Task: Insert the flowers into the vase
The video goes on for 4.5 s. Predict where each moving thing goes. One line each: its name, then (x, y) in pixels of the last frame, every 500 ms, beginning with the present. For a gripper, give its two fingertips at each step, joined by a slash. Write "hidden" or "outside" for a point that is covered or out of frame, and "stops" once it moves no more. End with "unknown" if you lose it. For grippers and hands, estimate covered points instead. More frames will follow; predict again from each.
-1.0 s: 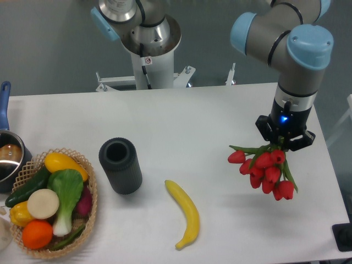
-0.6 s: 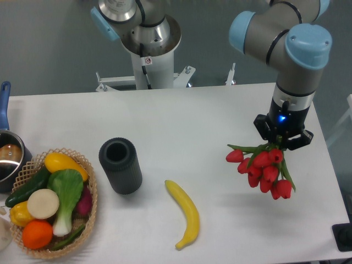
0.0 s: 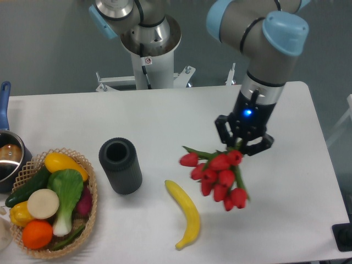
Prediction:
red tulip bouquet: (218, 176) (168, 167) (124, 132) (99, 111) (93, 114) (96, 125) (100, 138) (103, 147) (102, 144) (101, 141)
gripper: (234, 160)/(234, 160) (184, 158)/(184, 158) (136, 130)/(136, 130) (109, 118)/(109, 118) (104, 122)/(104, 122) (107, 132)/(107, 132) (113, 146)/(109, 140) (134, 156)/(113, 127) (168, 141)/(141, 120) (239, 124)/(206, 113)

